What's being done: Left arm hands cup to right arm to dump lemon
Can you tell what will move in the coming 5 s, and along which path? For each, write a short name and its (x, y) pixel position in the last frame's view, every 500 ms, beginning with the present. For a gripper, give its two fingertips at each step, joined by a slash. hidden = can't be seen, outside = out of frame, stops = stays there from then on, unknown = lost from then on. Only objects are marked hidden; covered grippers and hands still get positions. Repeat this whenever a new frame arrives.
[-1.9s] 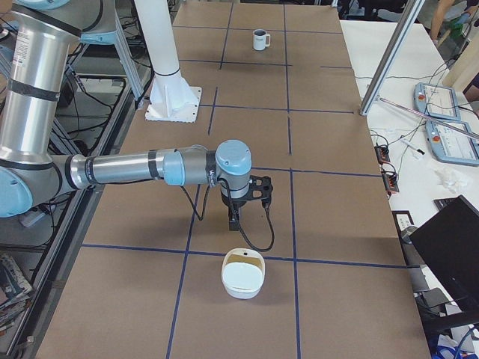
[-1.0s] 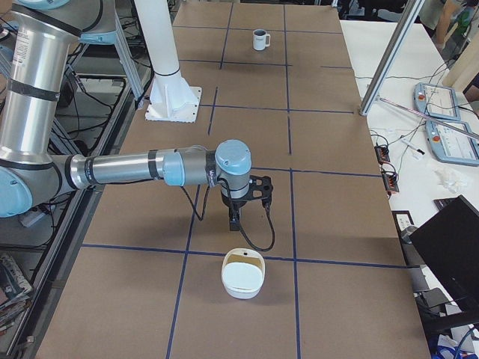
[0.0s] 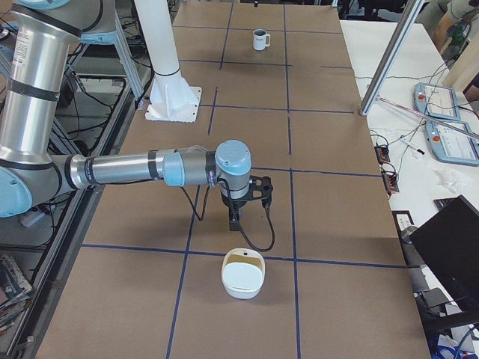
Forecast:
white mug: (260, 40) (260, 40) (260, 40) (260, 40) (260, 40) (265, 37) (270, 41) (276, 47) (274, 52) (270, 57) (266, 62)
robot's left gripper: (256, 3)/(255, 8) (259, 17)/(259, 23) (261, 24)/(260, 30) (259, 29)/(259, 34) (258, 33)/(258, 35) (260, 32)/(260, 32) (272, 29)/(272, 29) (272, 39)/(272, 39) (275, 44)/(275, 44) (269, 49)/(270, 50) (261, 54)/(261, 54)
robot's right gripper: (236, 202)/(235, 227) (236, 201)/(235, 226) (236, 201)/(236, 225) (236, 200)/(236, 225) (236, 200)/(236, 225) (242, 190)/(246, 213) (270, 148)/(277, 167) (272, 108)/(281, 123) (256, 81)/(264, 94) (248, 69)/(253, 81) (248, 68)/(253, 79)

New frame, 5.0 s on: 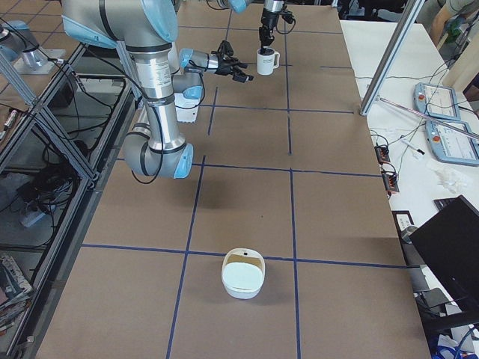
white mug: (266, 61) (261, 65) (256, 68) (251, 71) (249, 70) (247, 69) (247, 69) (247, 76) (250, 92) (253, 108) (253, 127)
robot's left gripper: (261, 54)/(261, 54) (254, 58)/(254, 59) (250, 61)/(250, 61) (246, 63)/(246, 63) (244, 62)/(244, 62) (243, 61)/(243, 61) (240, 55)/(243, 59) (244, 40)/(249, 45) (249, 35)/(254, 41) stops
robot's right gripper: (248, 68)/(253, 79) (246, 69)/(251, 79) (244, 69)/(249, 79) (244, 69)/(249, 79) (244, 69)/(249, 79) (244, 71)/(249, 79) (243, 72)/(249, 79) (246, 72)/(250, 80) (251, 86)/(255, 98) (253, 106)/(256, 120) (249, 124)/(253, 140)

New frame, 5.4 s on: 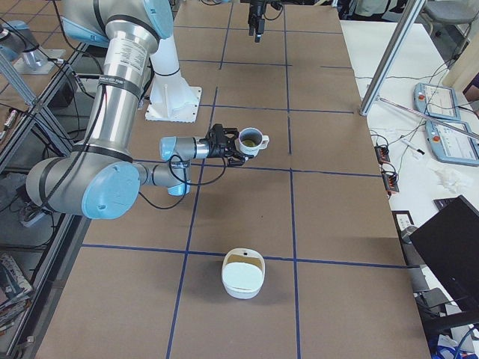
white mug: (252, 142) (252, 175) (251, 208) (251, 226) (250, 231) (250, 236) (250, 238) (249, 240) (255, 235) (266, 223) (285, 196)
yellow lemon: (249, 144) (249, 175) (248, 205) hidden hidden hidden hidden hidden hidden hidden hidden
robot's right gripper: (250, 138)/(254, 156) (262, 169)/(263, 190) (257, 193)/(253, 216) (251, 211)/(245, 230) (253, 221)/(246, 233) (257, 226)/(249, 231) (253, 235)/(247, 232) (255, 236)/(248, 230) (256, 236)/(249, 227) (266, 223)/(259, 218) (301, 184)/(293, 193)

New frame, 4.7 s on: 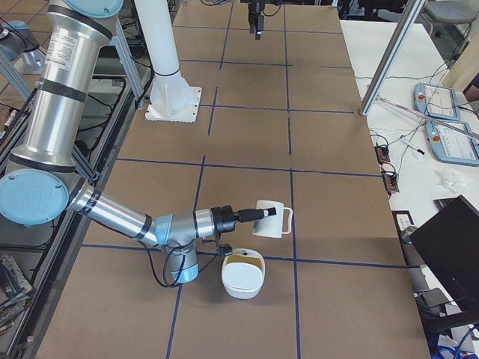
white mug: (270, 219) (294, 182) (316, 145) (303, 116) (290, 88) (283, 80) (281, 77) (281, 75) (282, 73) (282, 73) (284, 68)
robot's left gripper: (252, 35)/(257, 41) (252, 36)/(257, 41) (257, 37)/(262, 43) (268, 44)/(274, 50) (280, 53)/(286, 59) (281, 58)/(288, 66) (277, 57)/(284, 66) (276, 59)/(282, 67) (276, 61)/(281, 68) (278, 64)/(278, 65) (278, 62)/(278, 62)
robot's right gripper: (278, 209)/(271, 210) (313, 166)/(306, 180) (315, 134)/(314, 154) (300, 103)/(303, 118) (286, 86)/(290, 97) (279, 80)/(283, 89) (279, 80)/(282, 89) (279, 76)/(282, 85) (279, 73)/(283, 83) (279, 73)/(283, 82) (277, 76)/(281, 86)

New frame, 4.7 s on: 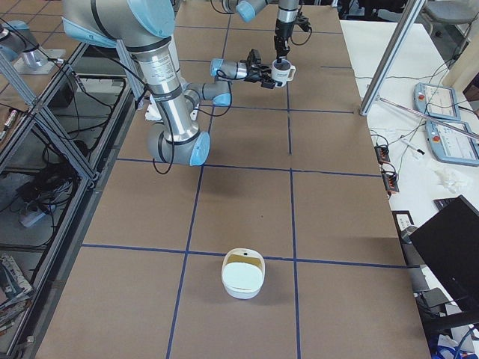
white mug: (282, 73) (285, 65) (288, 57) (286, 45) (280, 36) (272, 33) (264, 31) (263, 34) (262, 37) (260, 38) (257, 40)
robot's left gripper: (277, 63)/(278, 64) (278, 61)/(279, 61) (283, 51)/(284, 51) (282, 36)/(282, 36) (280, 24)/(280, 25) (272, 23)/(272, 23) (262, 23)/(262, 23) (258, 25)/(258, 25) (260, 30)/(260, 30) (257, 30)/(257, 31) (254, 33)/(254, 33)
robot's right gripper: (278, 74)/(282, 84) (277, 77)/(281, 88) (275, 83)/(279, 94) (279, 84)/(283, 95) (287, 92)/(292, 104) (301, 115)/(307, 128) (299, 132)/(305, 147) (271, 164)/(276, 183) (257, 184)/(260, 206) stops

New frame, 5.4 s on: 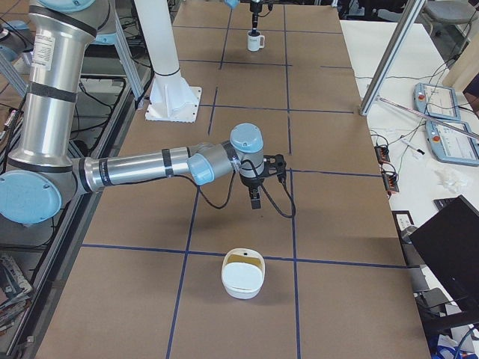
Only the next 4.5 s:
robot's left gripper: (253, 34)/(253, 35) (256, 27)/(256, 31) (262, 15)/(261, 19) outside/(264, 3) outside outside outside stops
robot's right gripper: (254, 184)/(257, 206) (254, 183)/(257, 205) (247, 195)/(247, 218) (231, 212)/(228, 236) (225, 219)/(225, 245) (222, 222)/(221, 247) (222, 218)/(220, 244) (213, 213)/(209, 238) stops

